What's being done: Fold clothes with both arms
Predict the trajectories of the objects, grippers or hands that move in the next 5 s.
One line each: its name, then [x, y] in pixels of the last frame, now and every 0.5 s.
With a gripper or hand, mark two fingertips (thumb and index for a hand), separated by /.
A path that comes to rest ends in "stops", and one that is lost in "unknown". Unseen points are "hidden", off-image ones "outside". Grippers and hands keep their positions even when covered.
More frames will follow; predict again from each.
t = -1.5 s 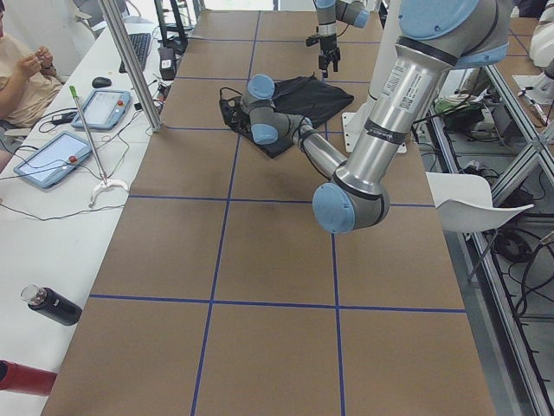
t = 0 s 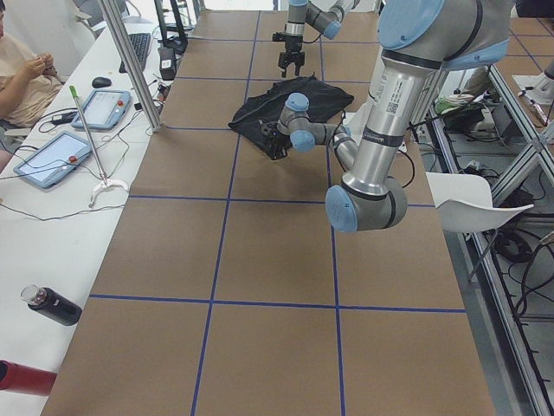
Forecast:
black garment: [290, 113] [289, 113] [287, 114] [286, 114] [272, 118] [257, 123] [253, 124] [250, 126] stops
human hand on the left: [39, 58]/[46, 60] [40, 59]/[48, 61] [42, 60]/[49, 61] [43, 61]/[51, 62] [43, 63]/[51, 65] [43, 67]/[51, 67] [45, 68]/[52, 69] stops
human hand on the right: [44, 56]/[41, 61] [46, 57]/[42, 62] [47, 59]/[43, 63] [48, 60]/[44, 64] [49, 60]/[45, 65] [50, 61]/[47, 67] [51, 62]/[47, 68] [51, 63]/[48, 69] stops
robot's left gripper: [274, 159]/[271, 152] [275, 158]/[273, 153] [274, 154]/[274, 154] [261, 152]/[261, 152] [230, 145]/[230, 145] [196, 140]/[196, 140] [185, 138]/[185, 138] [185, 145]/[188, 129] [211, 149]/[214, 129] [227, 151]/[229, 130] [228, 155]/[229, 134]
robot's right gripper: [285, 78]/[297, 76] [284, 77]/[296, 75] [283, 77]/[296, 75] [281, 75]/[293, 73] [277, 71]/[289, 70] [273, 69]/[286, 68] [268, 70]/[281, 70] [272, 81]/[285, 80] [289, 95]/[294, 89] [304, 101]/[300, 92] [309, 109]/[305, 103]

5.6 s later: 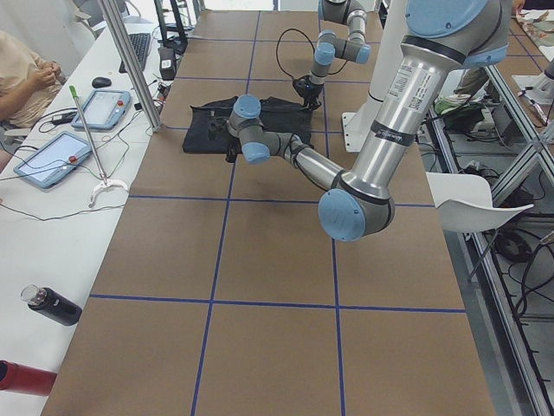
robot's right gripper: [309, 113]/[305, 107] [308, 112]/[305, 108] [305, 108]/[305, 108] [305, 102]/[305, 102] [311, 101]/[311, 101] [309, 100]/[308, 97] [302, 102]/[307, 93] [296, 100]/[306, 94] [292, 103]/[302, 100] stops

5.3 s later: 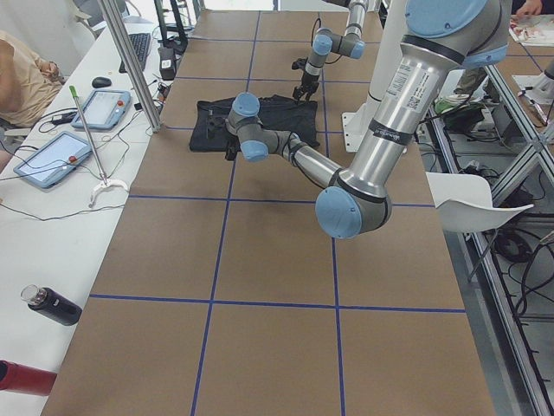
human hand on the left: [45, 64]/[52, 67] [45, 64]/[52, 67] [45, 64]/[52, 67] [45, 64]/[52, 67] [45, 65]/[52, 67] [45, 65]/[52, 67] [45, 65]/[52, 68] [45, 65]/[52, 68] [30, 56]/[34, 55] [8, 43]/[8, 37] [4, 39]/[1, 30]
robot's left gripper: [227, 157]/[227, 137] [227, 156]/[227, 136] [227, 157]/[227, 136] [228, 154]/[227, 134] [254, 138]/[250, 117] [292, 139]/[284, 119] [308, 144]/[301, 127] [321, 146]/[313, 128] [320, 147]/[315, 134] [319, 145]/[315, 136] [319, 142]/[315, 136]

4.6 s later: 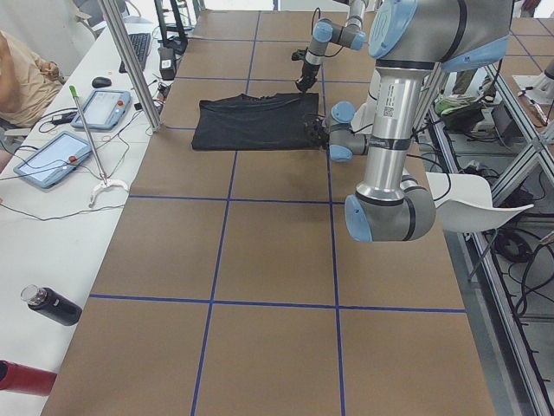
black garment: [256, 122] [257, 122] [257, 121] [255, 120] [252, 119] [249, 118] [245, 120] [240, 121] stops
human hand on the left: [3, 40]/[1, 32] [4, 38]/[1, 29] [6, 37]/[2, 27] [8, 37]/[3, 27] [10, 38]/[5, 28] [16, 42]/[13, 34] [25, 49]/[27, 46] [35, 56]/[41, 57] [41, 62]/[50, 65] [45, 66]/[53, 69] [48, 69]/[55, 72]
robot's left gripper: [319, 145]/[315, 136] [318, 141]/[316, 137] [317, 135]/[317, 134] [321, 116]/[321, 116] [300, 98]/[300, 97] [256, 103]/[256, 103] [233, 114]/[233, 113] [209, 128]/[205, 118] [204, 130]/[198, 109] [212, 134]/[212, 112] [213, 137]/[215, 114]
robot's right gripper: [301, 97]/[302, 97] [302, 97]/[302, 96] [302, 96]/[302, 95] [308, 83]/[308, 83] [287, 73]/[288, 73] [253, 74]/[254, 74] [233, 83]/[234, 83] [207, 89]/[215, 88] [204, 81]/[218, 79] [224, 94]/[233, 91] [239, 112]/[239, 112]

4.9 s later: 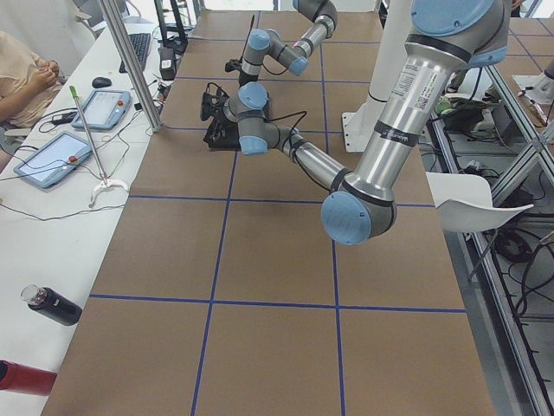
robot's left gripper: [213, 136]/[214, 114] [215, 135]/[217, 112] [216, 132]/[217, 109] [215, 133]/[217, 110] [216, 133]/[217, 110] [216, 130]/[217, 107] [217, 126]/[218, 102] [217, 127]/[219, 104] [213, 147]/[220, 127] [199, 180]/[214, 163] [185, 219]/[206, 201]
robot's right gripper: [240, 109]/[240, 109] [228, 123]/[228, 123] [210, 118]/[210, 118] [200, 107]/[200, 107] [221, 99]/[221, 99] [231, 103]/[231, 103] [216, 95]/[216, 95] [208, 74]/[208, 74] [218, 41]/[219, 40] [241, 18]/[242, 12] [260, 2]/outside

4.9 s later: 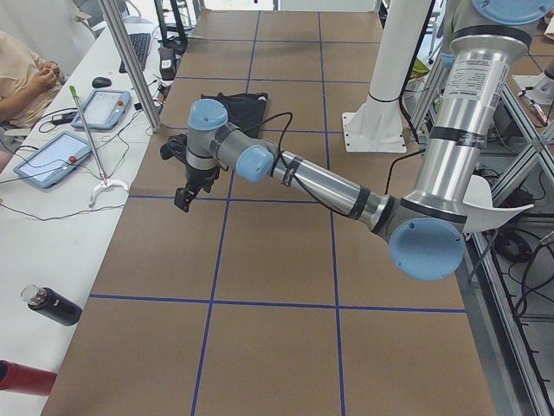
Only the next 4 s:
robot's left gripper: [186, 209]/[207, 192] [206, 248]/[223, 223] [221, 251]/[236, 224] [226, 259]/[239, 232] [224, 268]/[238, 240] [220, 270]/[234, 242] stops
robot's right gripper: [257, 4]/outside outside outside [278, 2]/outside [280, 5]/outside [281, 7]/[279, 1] [282, 8]/[279, 2] [281, 8]/[278, 1] [278, 8]/[276, 0]

